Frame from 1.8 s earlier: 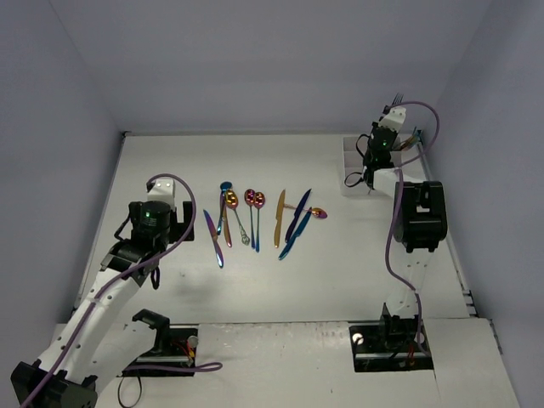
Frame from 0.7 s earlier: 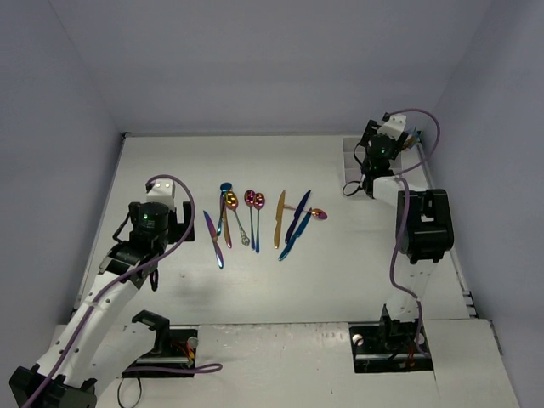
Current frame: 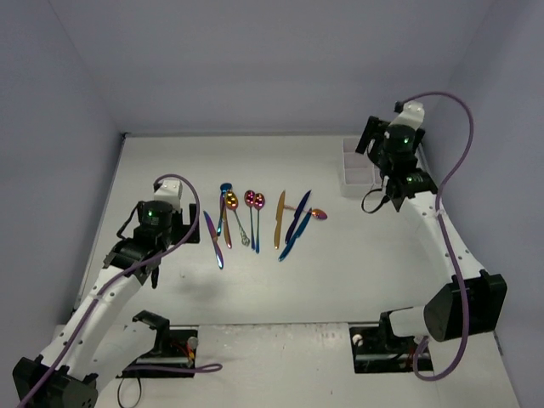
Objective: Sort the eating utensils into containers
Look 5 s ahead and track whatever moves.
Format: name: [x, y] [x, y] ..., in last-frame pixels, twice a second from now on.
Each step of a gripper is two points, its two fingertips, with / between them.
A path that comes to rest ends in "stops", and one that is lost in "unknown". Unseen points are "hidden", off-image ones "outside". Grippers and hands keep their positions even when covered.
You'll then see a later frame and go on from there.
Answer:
iridescent purple knife: [213, 239] [213, 239] [213, 239] [213, 240] [207, 247] [220, 228] [243, 197] [249, 197] [255, 196] [303, 154] hidden
robot's left gripper: [162, 224]/[194, 225] [176, 233]/[206, 232] [197, 244]/[220, 240] [206, 245]/[217, 242] [208, 248]/[209, 248] [207, 225]/[208, 225] [241, 206]/[242, 206] [248, 206]/[249, 206] [253, 206]/[255, 206] [221, 201]/[248, 207] [175, 224]/[204, 221]
robot's right gripper: [366, 139]/[392, 146] [329, 193]/[354, 196] [329, 207]/[354, 211] [332, 212]/[356, 216] [328, 213]/[353, 216] [301, 193]/[323, 192] [257, 180]/[276, 178] [251, 182]/[265, 180] [254, 183]/[254, 183] [296, 153]/[296, 153] [349, 103]/[349, 103]

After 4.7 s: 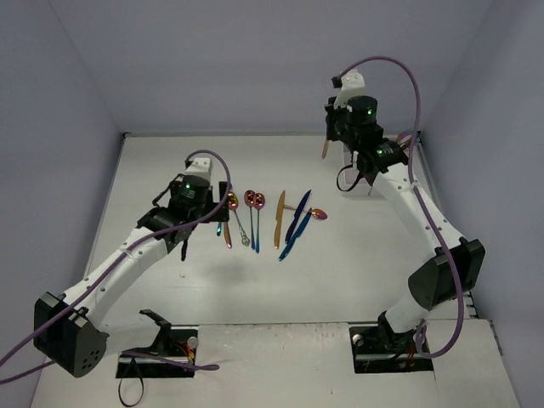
iridescent purple knife: [330, 129] hidden hidden hidden hidden hidden [343, 146] stops
iridescent copper knife: [225, 219] [225, 219] [225, 219] [225, 219] [225, 219] [225, 219] [225, 219] [225, 219] [226, 219] [218, 243] [231, 230]
robot's left gripper: [194, 206]/[223, 207] [176, 232]/[204, 229] [177, 235]/[205, 232] [181, 239]/[208, 233] [197, 241]/[222, 237] [221, 234]/[232, 233] [222, 231]/[231, 230] [225, 226]/[232, 225] [228, 224]/[229, 224] [218, 251]/[220, 251] [229, 235]/[230, 235]
robot's right gripper: [326, 119]/[326, 119] [353, 111]/[353, 111] [355, 121]/[355, 121] [343, 137]/[356, 134] [337, 139]/[363, 138] [344, 177]/[370, 179] [348, 186]/[375, 189] [348, 188]/[375, 190] [343, 190]/[369, 191] [315, 204]/[339, 201] [283, 201]/[305, 198]

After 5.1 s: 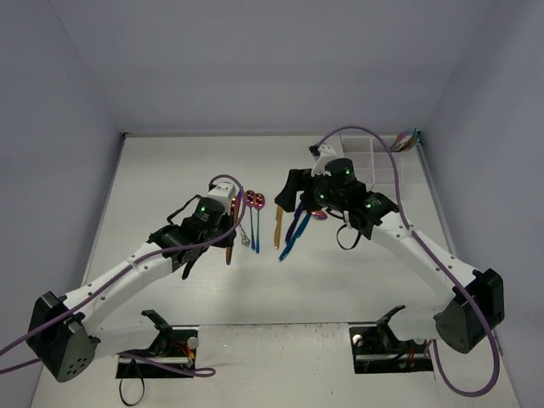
iridescent copper knife: [234, 227] [248, 215] [252, 212] [278, 191] [294, 178] [351, 134] [348, 137] [345, 140] stops
robot's left gripper: [232, 233]/[234, 233] [246, 223]/[248, 224] [250, 220]/[251, 220] [243, 215]/[257, 220] [193, 211]/[222, 212] [179, 221]/[208, 218] [180, 218]/[208, 215] [182, 217]/[210, 215] [192, 220]/[220, 218] [242, 216]/[265, 217] [269, 225]/[284, 227]
robot's right gripper: [277, 200]/[298, 197] [250, 196]/[269, 194] [253, 195]/[256, 195] [257, 191]/[257, 191] [326, 132]/[326, 132] [351, 108]/[351, 108] [354, 110]/[354, 110] [347, 130]/[349, 129] [351, 121]/[371, 122] [354, 174]/[384, 180] [362, 195]/[393, 201]

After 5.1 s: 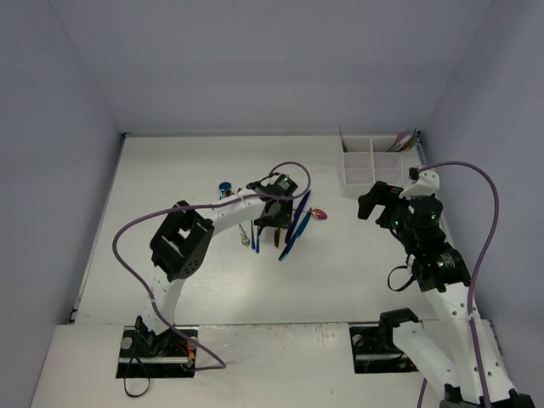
gold knife: [280, 219] [276, 221] [267, 224] [280, 206] [301, 197] [306, 195] [324, 175] [358, 136] hidden [347, 138] [345, 141]
robot's left gripper: [269, 227]/[283, 228] [276, 224]/[277, 225] [267, 229]/[268, 229] [282, 208]/[283, 208] [300, 205]/[302, 206] [305, 203]/[306, 204] [298, 200]/[308, 206] [227, 198]/[255, 202] [187, 209]/[215, 210] [191, 213]/[218, 215] [202, 215]/[228, 218]
robot's right gripper: [361, 198]/[391, 204] [358, 203]/[388, 208] [344, 204]/[372, 207] [325, 182]/[348, 187] [307, 176]/[323, 180] [308, 180]/[313, 180] [313, 180]/[313, 180] [358, 128]/[358, 128] [361, 108]/[361, 108] [351, 126]/[352, 126] [346, 131]/[367, 128]

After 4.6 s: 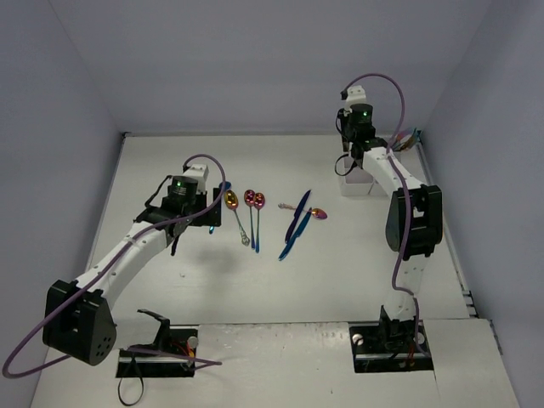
dark blue knife: [298, 216] [298, 216] [298, 216] [298, 216] [296, 214] [295, 212] [289, 215] [294, 206] [313, 188] [324, 183] [335, 178]
robot's left gripper: [192, 214]/[219, 216] [209, 212]/[235, 216] [255, 213]/[279, 221] [279, 217]/[296, 224] [284, 219]/[296, 223] [289, 219]/[296, 222] [291, 220]/[293, 221] [290, 209]/[291, 210] [309, 201]/[311, 202] [318, 199]/[319, 200] [314, 197]/[321, 201]
robot's right gripper: [349, 129]/[352, 128] [351, 123]/[375, 121] [372, 152]/[401, 156] [371, 192]/[397, 197] [366, 199]/[393, 204] [362, 200]/[389, 205] [355, 202]/[382, 206] [336, 182]/[361, 187] [322, 171]/[341, 175] [326, 171]/[332, 172] [328, 170]/[328, 170]

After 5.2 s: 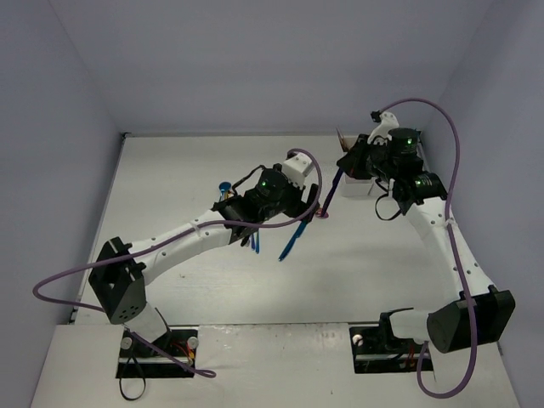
dark blue knife: [338, 177] hidden hidden [355, 139] [352, 143] [348, 146] stops
robot's left gripper: [297, 192]/[317, 204] [217, 196]/[244, 200] [197, 197]/[225, 204] [195, 198]/[223, 206] [195, 198]/[223, 205] [205, 198]/[233, 206] [262, 199]/[287, 211] [282, 223]/[304, 236] [284, 233]/[299, 242] [293, 235]/[296, 237] [293, 236]/[296, 238]
robot's right gripper: [338, 162]/[338, 162] [365, 107]/[365, 107] [366, 105]/[366, 105] [362, 119]/[362, 119] [356, 134]/[359, 134] [352, 126]/[370, 125] [364, 141]/[394, 143] [369, 179]/[400, 184] [369, 194]/[400, 199] [368, 197]/[399, 201] [365, 197]/[395, 202]

